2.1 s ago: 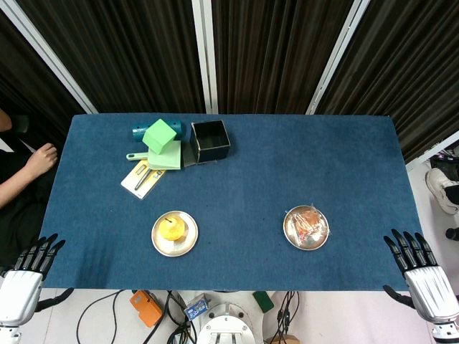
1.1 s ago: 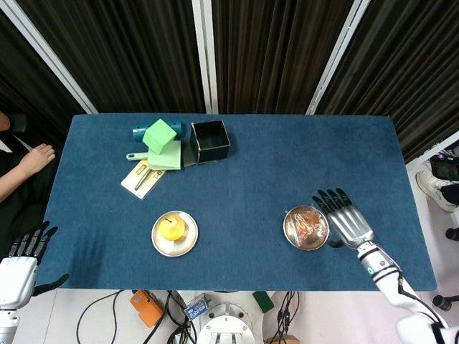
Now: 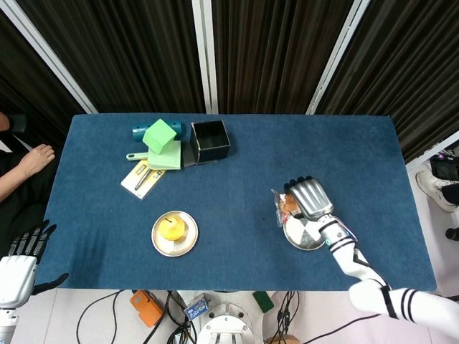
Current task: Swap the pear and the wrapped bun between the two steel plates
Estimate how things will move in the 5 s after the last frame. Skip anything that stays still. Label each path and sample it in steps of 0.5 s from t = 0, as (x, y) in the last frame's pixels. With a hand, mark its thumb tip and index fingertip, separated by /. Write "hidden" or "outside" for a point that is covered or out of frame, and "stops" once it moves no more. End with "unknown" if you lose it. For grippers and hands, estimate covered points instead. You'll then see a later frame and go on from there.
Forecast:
yellow pear: (171, 228) (171, 228) (171, 228) (171, 228) (172, 228) (174, 228) (190, 226) (229, 232) (242, 234) stops
plastic-wrapped bun: (290, 206) (242, 196) (231, 194) stops
left robot hand: (68, 274)/(56, 225) (69, 275)/(58, 226) (98, 277)/(96, 227) (152, 268)/(158, 219) (179, 248)/(182, 205) (179, 243)/(181, 214) (195, 238)/(196, 212) (231, 247)/(238, 218) (242, 239)/(251, 203) (241, 219)/(249, 170) (234, 207)/(237, 168)
right robot hand: (294, 216)/(285, 188) (249, 211)/(238, 176) (282, 228)/(270, 185) (350, 253)/(346, 207) (372, 268)/(372, 220) (372, 268)/(372, 220) (372, 267)/(373, 218) (373, 265)/(373, 215) (374, 264)/(375, 214) stops

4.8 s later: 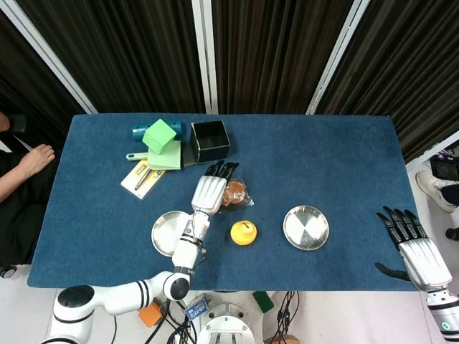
yellow pear: (243, 233) (243, 233) (243, 233) (243, 233) (243, 233) (243, 233) (244, 233) (256, 225) (300, 215) (309, 224) (311, 224)
plastic-wrapped bun: (232, 194) (230, 193) (221, 194) (176, 226) (179, 231) stops
left robot hand: (235, 207)/(238, 164) (233, 206)/(236, 173) (224, 206)/(226, 180) (182, 235)/(183, 211) (186, 247)/(195, 204) (145, 251)/(147, 204) (125, 252)/(123, 202) (120, 251)/(117, 201) (117, 251)/(114, 201) (117, 252)/(114, 202) (106, 260)/(99, 210)
right robot hand: (376, 264)/(377, 213) (378, 264)/(380, 213) (378, 264)/(379, 214) (377, 267)/(379, 216) (364, 265)/(361, 216) (293, 255)/(276, 212) (255, 249)/(238, 216) (261, 241)/(248, 210) (302, 229)/(291, 198) (313, 241)/(295, 200) (333, 256)/(324, 209)

